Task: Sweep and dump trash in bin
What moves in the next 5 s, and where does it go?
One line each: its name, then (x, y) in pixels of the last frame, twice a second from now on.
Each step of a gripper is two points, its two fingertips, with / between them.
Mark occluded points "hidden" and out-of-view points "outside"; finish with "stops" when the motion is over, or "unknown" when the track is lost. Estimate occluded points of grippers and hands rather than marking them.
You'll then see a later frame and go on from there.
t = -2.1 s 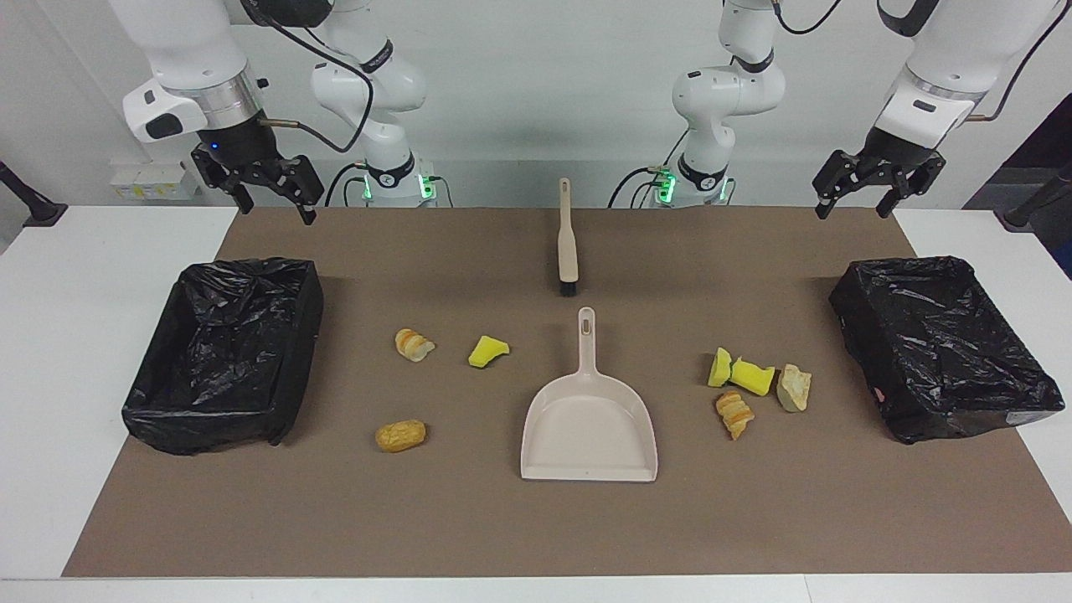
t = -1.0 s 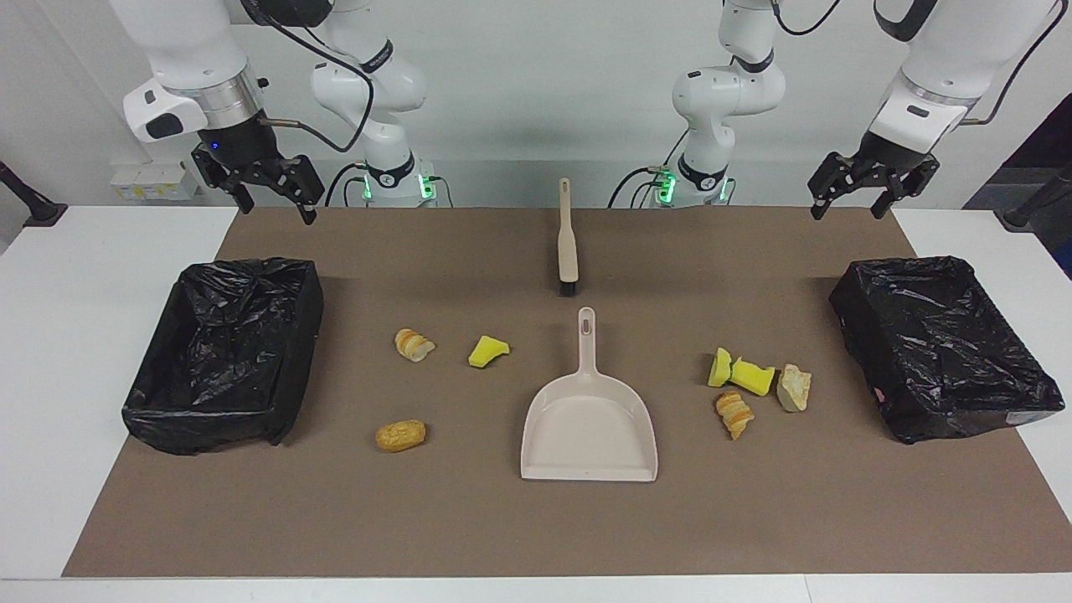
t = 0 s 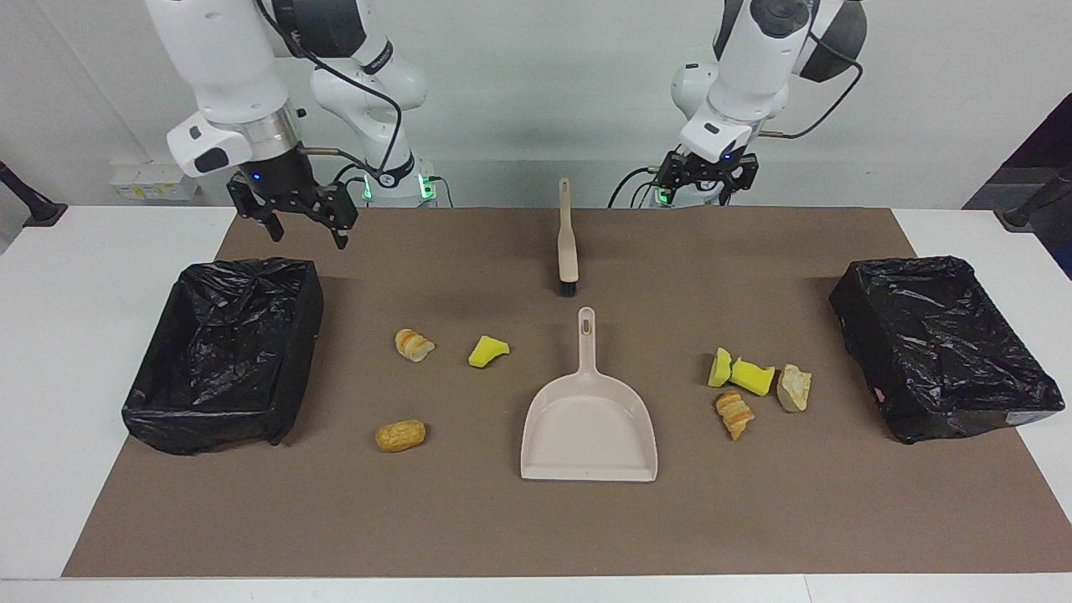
beige dustpan: (588, 412) (588, 412) (588, 412) (588, 412) (588, 412) (588, 412) (587, 417) (596, 420) (600, 417) (578, 404) (562, 387)
beige hand brush: (566, 241) (566, 241) (566, 241) hidden hidden hidden hidden hidden (622, 237) (709, 244) (801, 288)
robot's left gripper: (672, 202)/(721, 203) (602, 202)/(647, 203) (567, 205)/(607, 205) (554, 202)/(592, 203) (549, 208)/(579, 208) (549, 208)/(579, 209) (554, 209)/(574, 209) (566, 210)/(576, 210) (607, 191)/(618, 191) (688, 194)/(700, 194) (777, 229)/(789, 227)
robot's right gripper: (281, 238)/(340, 245) (387, 299)/(445, 305) (496, 336)/(549, 342) (551, 343)/(601, 346) (564, 347)/(608, 349) (574, 354)/(597, 355) (571, 361)/(588, 361) (562, 354)/(578, 350) (543, 367)/(555, 357) (514, 384)/(519, 370) (500, 384)/(500, 370)

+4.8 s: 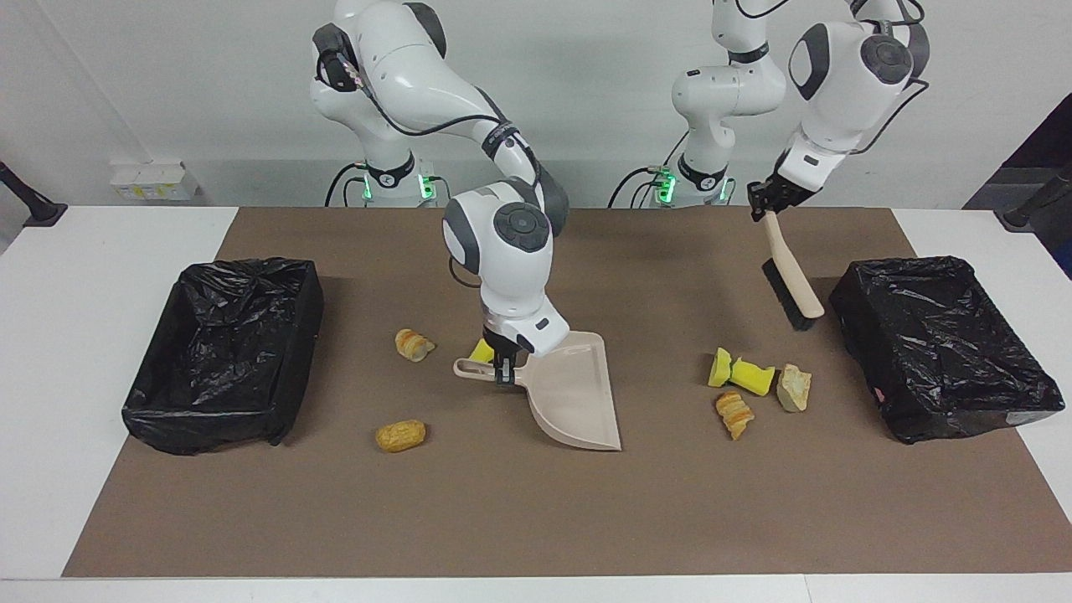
beige dustpan: (561, 389) (563, 385) (569, 384) (575, 387) (576, 392) stops
beige hand brush: (789, 271) (826, 321) (822, 350) (764, 352) (674, 338) (640, 335) (716, 349) (754, 378) (710, 381) (653, 357) (653, 347)
yellow and green sponge piece: (720, 367) (720, 367) (719, 367) (679, 366) (589, 372) (566, 398) (568, 409) (571, 411) stops
yellow sponge block: (752, 377) (752, 377) (750, 377) (711, 373) (621, 364) (583, 372) stops
pale bread chunk: (794, 389) (794, 389) (787, 388) (743, 382) (651, 369) (613, 366) (609, 367) (613, 369) (617, 368) (614, 365) (610, 362)
croissant half: (734, 414) (734, 414) (734, 414) (721, 417) (698, 422) (695, 422) (695, 422) (695, 422) (672, 414) (638, 401) (621, 394)
robot's left gripper: (753, 217)/(765, 216) (806, 266)/(819, 263) (799, 309)/(811, 307) (745, 307)/(757, 306) (657, 289)/(669, 289) (615, 284)/(627, 284) (686, 290)/(699, 290) (768, 329)/(782, 330) (708, 331)/(722, 334) (660, 302)/(673, 306) (651, 294)/(663, 298)
robot's right gripper: (502, 385)/(502, 371) (504, 383)/(503, 369) (511, 389)/(510, 375) (516, 390)/(515, 376) (516, 390)/(517, 375) stops

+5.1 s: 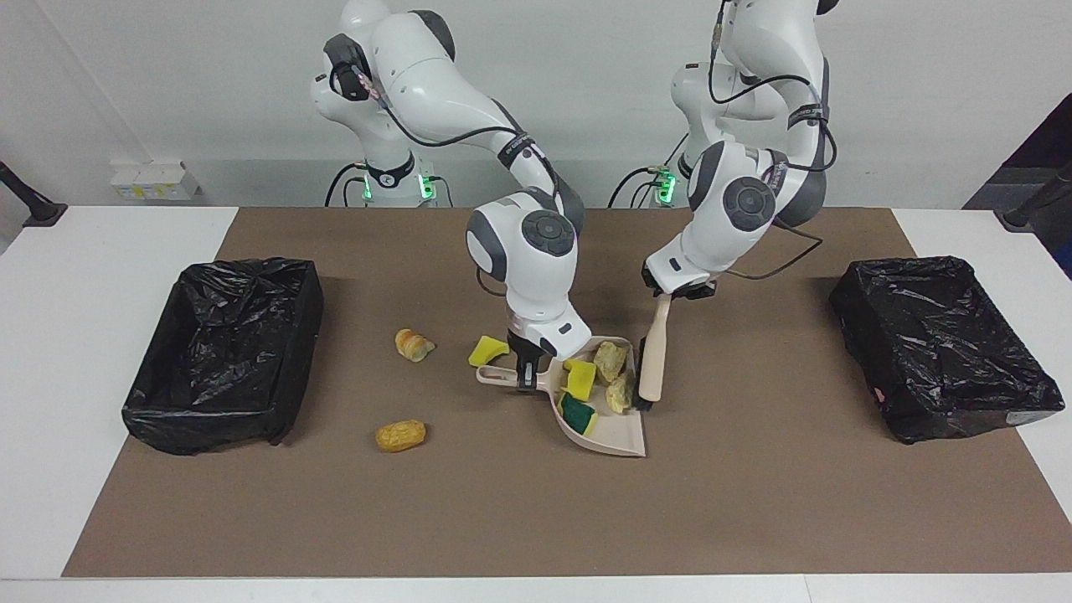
beige dustpan: (585, 394) (583, 394) (516, 378) (440, 359) (312, 332) (243, 314) (190, 298) (166, 300) (167, 305) (153, 302) (146, 290)
beige hand brush: (653, 347) (690, 353) (678, 320) (657, 284) (620, 279) (607, 278) (599, 275) stops
yellow and green sponge piece: (578, 415) (578, 415) (510, 401) (431, 382) (298, 355) (230, 336) (179, 318) (160, 321) (187, 334) (187, 340) (201, 346)
yellow sponge block: (580, 379) (580, 379) (516, 363) (443, 342) (317, 315) (250, 298) (198, 283) (183, 288) (225, 313) (229, 339) (223, 347)
pale bread chunk: (610, 362) (610, 362) (551, 344) (484, 322) (361, 296) (295, 282) (243, 270) (227, 278) (253, 304) (259, 323) (256, 323)
croissant half: (620, 394) (613, 397) (548, 382) (475, 362) (346, 337) (279, 320) (230, 306) (214, 314) (251, 351) (239, 368) (239, 368)
robot's left gripper: (656, 295)/(668, 298) (688, 298)/(700, 301) (718, 255)/(731, 256) (650, 231)/(663, 232) (602, 237)/(613, 237) (590, 236)/(602, 237) (588, 235)/(599, 235) (585, 238)/(597, 238) (580, 238)/(602, 238) (593, 256)/(633, 252) (680, 275)/(722, 270)
robot's right gripper: (523, 390)/(523, 376) (521, 392)/(521, 378) (487, 387)/(489, 373) (376, 349)/(381, 334) (228, 317)/(238, 302) (113, 275)/(124, 261) (93, 272)/(103, 258) (83, 270)/(93, 256) (90, 273)/(97, 257) (65, 254)/(71, 237) (47, 236)/(56, 219)

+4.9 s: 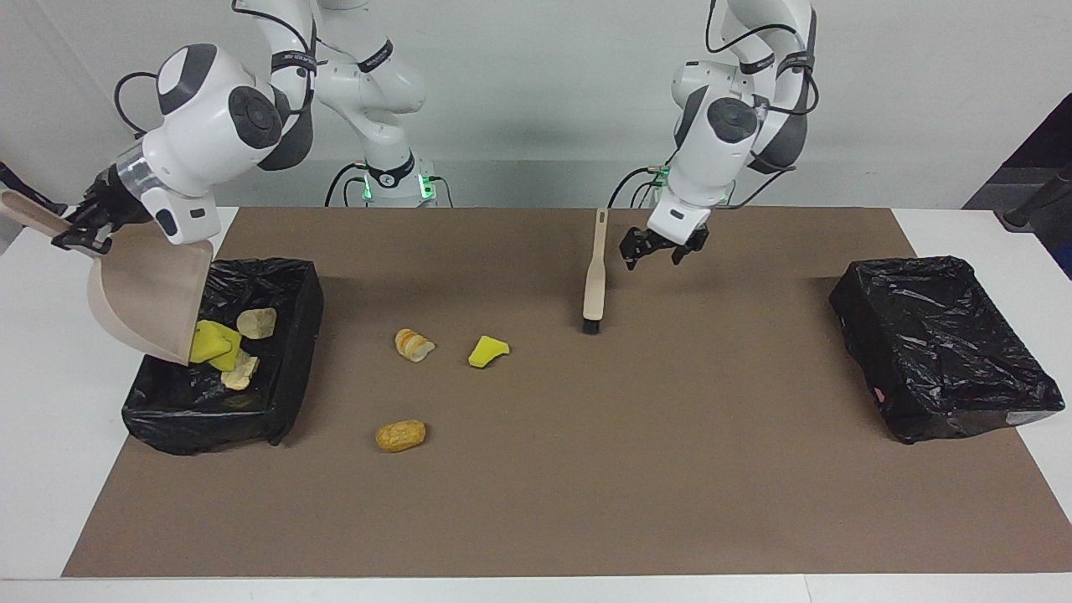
beige dustpan: (137, 286) (185, 303) (316, 349) (406, 381) (494, 414) (553, 422) (597, 416) (612, 412) stops
yellow and green sponge piece: (208, 342) (171, 365) (177, 357) stops
robot's left gripper: (662, 273)/(704, 267) (754, 268)/(801, 266) (801, 232)/(854, 230) (812, 234)/(866, 233) stops
robot's right gripper: (51, 238)/(58, 222) (99, 253)/(111, 239) (240, 289)/(256, 279) (370, 319)/(389, 314) (481, 347)/(499, 347) (576, 347)/(593, 347) (597, 350)/(613, 349) (588, 352)/(620, 351) (534, 348)/(589, 350) (450, 296)/(506, 303) (516, 234)/(566, 239)

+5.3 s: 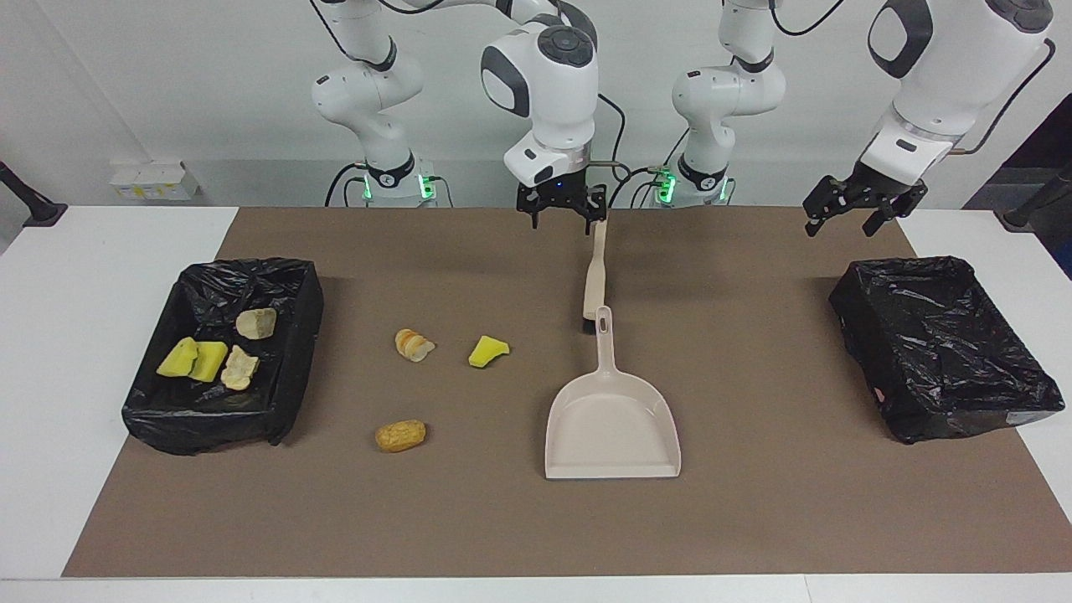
beige hand brush: (595, 275) (595, 275) (595, 275) (595, 275) (595, 275) (591, 274) (566, 268) (487, 263) (426, 287) (423, 311) (424, 337)
small striped croissant piece: (414, 345) (414, 345) (414, 345) (414, 345) (414, 345) (414, 345) (414, 345) (414, 345) (417, 348) (425, 354) (434, 361)
robot's left gripper: (813, 232)/(866, 231) (813, 233)/(866, 232) (813, 233)/(866, 232) (812, 233)/(865, 232) (812, 233)/(865, 232) (813, 234)/(866, 234) (800, 280)/(855, 280) (668, 341)/(719, 343) (596, 345)/(645, 350) (578, 338)/(620, 344) (612, 336)/(628, 338)
robot's right gripper: (550, 227)/(597, 233) (582, 241)/(624, 251) (584, 241)/(624, 252) (587, 242)/(616, 249) (591, 243)/(610, 248) (596, 243)/(607, 245) (545, 225)/(555, 230) (480, 230)/(489, 237) (448, 251)/(456, 259) (448, 287)/(457, 294) (460, 311)/(470, 317)

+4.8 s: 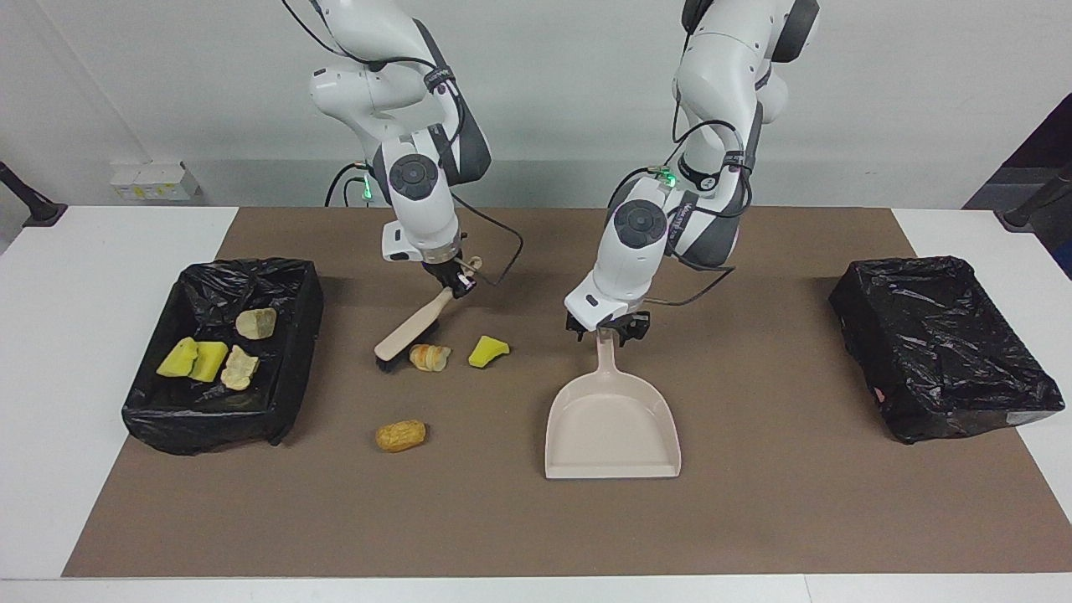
beige dustpan: (611, 412) (616, 414) (667, 389) (668, 357) (646, 342) (627, 344) (609, 345) stops
beige hand brush: (422, 323) (427, 351) (380, 394) (362, 401) (389, 404) (434, 380) (446, 358) (419, 353) (453, 341) (522, 331) (549, 328)
small striped croissant piece: (429, 357) (439, 366) (442, 370) (442, 370) (442, 370) (450, 356) (458, 345) (463, 345) (480, 346) (541, 352) (600, 338)
yellow sponge wedge: (487, 350) (487, 350) (487, 350) (487, 350) (487, 350) (494, 346) (499, 343) (501, 343) (509, 343) (561, 347) (605, 351)
golden bread roll: (400, 435) (400, 435) (400, 435) (403, 435) (423, 431) (475, 417) (516, 407) stops
robot's left gripper: (597, 337)/(619, 339) (624, 334)/(640, 337) (710, 305)/(727, 312) (736, 294)/(748, 307) (703, 289)/(712, 301) (679, 285)/(687, 297) (668, 294)/(678, 305) stops
robot's right gripper: (457, 302)/(466, 309) (454, 319)/(465, 324) (389, 345)/(402, 346) (344, 355)/(359, 353) (384, 355)/(397, 352) (444, 336)/(456, 332) (431, 311)/(444, 308) (399, 304)/(411, 303) (433, 295)/(446, 294) (518, 289)/(530, 287) (549, 283)/(560, 281)

